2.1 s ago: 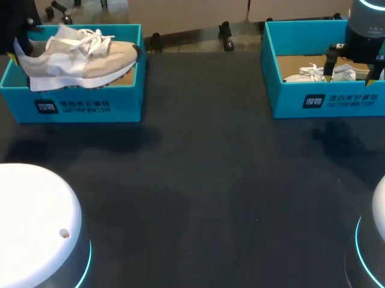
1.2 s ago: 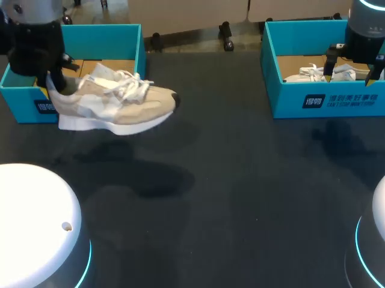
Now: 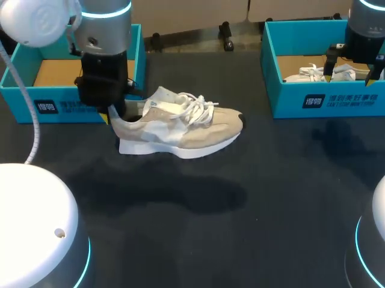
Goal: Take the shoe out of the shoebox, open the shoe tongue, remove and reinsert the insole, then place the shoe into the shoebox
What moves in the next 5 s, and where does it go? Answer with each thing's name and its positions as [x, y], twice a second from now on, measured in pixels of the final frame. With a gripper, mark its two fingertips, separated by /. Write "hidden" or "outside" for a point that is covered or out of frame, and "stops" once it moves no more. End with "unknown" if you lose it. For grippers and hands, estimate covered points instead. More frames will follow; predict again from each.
beige and white sneaker: [177, 125] [177, 124] [183, 122] [194, 149] [202, 168] [203, 179] stops
robot's left gripper: [115, 123]/[110, 122] [115, 122]/[110, 121] [123, 130]/[117, 130] [135, 156]/[129, 155] [144, 169]/[139, 169] [148, 178]/[142, 177] [165, 175]/[135, 174] [158, 149]/[125, 159] [137, 136]/[108, 155] [122, 143]/[94, 164] [123, 144]/[97, 166]

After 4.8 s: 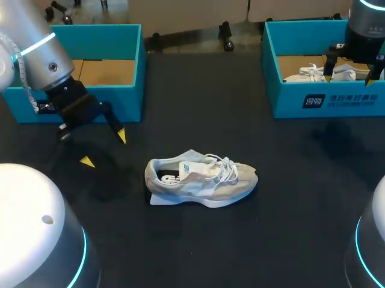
robot's left gripper: [121, 144]/[94, 165] [125, 145]/[104, 168] [129, 145]/[115, 169] [117, 150]/[106, 173] [114, 153]/[106, 177] [118, 165]/[112, 190] [117, 168]/[112, 193] [120, 166]/[116, 192] [135, 171]/[133, 197] [146, 169]/[146, 196] [155, 170]/[155, 197]

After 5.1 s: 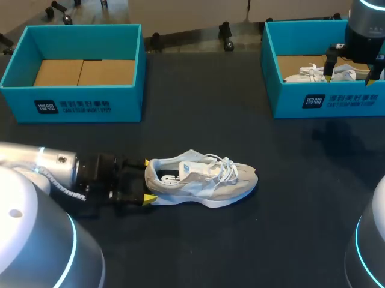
robot's left gripper: [157, 170]/[157, 197] [165, 170]/[165, 196] stops
robot's right gripper: [330, 81]/[363, 84] [330, 81]/[363, 84] [330, 81]/[363, 84] [330, 81]/[363, 84] [323, 80]/[356, 86] [289, 72]/[322, 77] [260, 80]/[293, 85] [232, 92]/[265, 96] [205, 104]/[239, 106] [194, 120]/[227, 122] [190, 120]/[223, 123]

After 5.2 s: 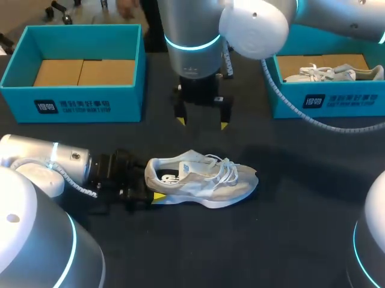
robot's right gripper: [187, 123]/[220, 127] [182, 128]/[216, 131] [170, 140]/[203, 141] [166, 159]/[200, 155] [168, 166]/[201, 159] [172, 173]/[204, 165] [179, 179]/[208, 169] [189, 182]/[218, 173] [203, 176]/[220, 171] [212, 169]/[219, 168] [215, 167]/[223, 165]

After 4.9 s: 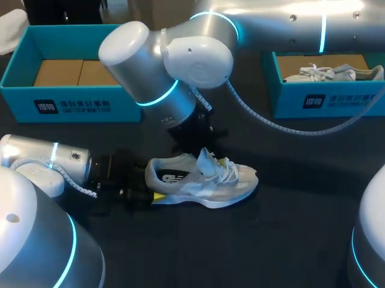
robot's right gripper: [214, 167]/[222, 165] [222, 167]/[222, 166] [237, 171]/[244, 169] [246, 169]/[264, 167] [240, 171]/[267, 170] [236, 163]/[266, 161] [230, 133]/[256, 129] [216, 118]/[219, 116] [193, 126]/[193, 126] [181, 140]/[181, 140] [180, 140]/[180, 140]

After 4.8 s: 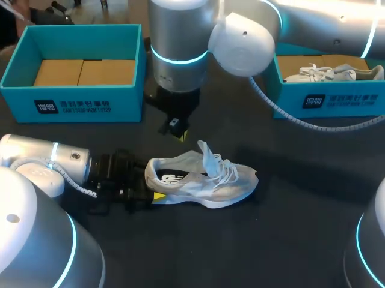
black insole with white logo: [197, 181] [197, 181] [197, 181] [197, 181] [197, 181] [197, 181] [197, 181] [196, 181] [196, 181] [196, 176] [196, 171]
robot's right gripper: [180, 139]/[180, 139] [179, 153]/[179, 153] [177, 163]/[177, 163] [183, 173]/[183, 173] [189, 173]/[189, 173] [188, 177]/[191, 171] [187, 180]/[191, 170] [184, 186]/[188, 177] [185, 183]/[185, 183] [190, 170]/[190, 169] [191, 161]/[191, 161]

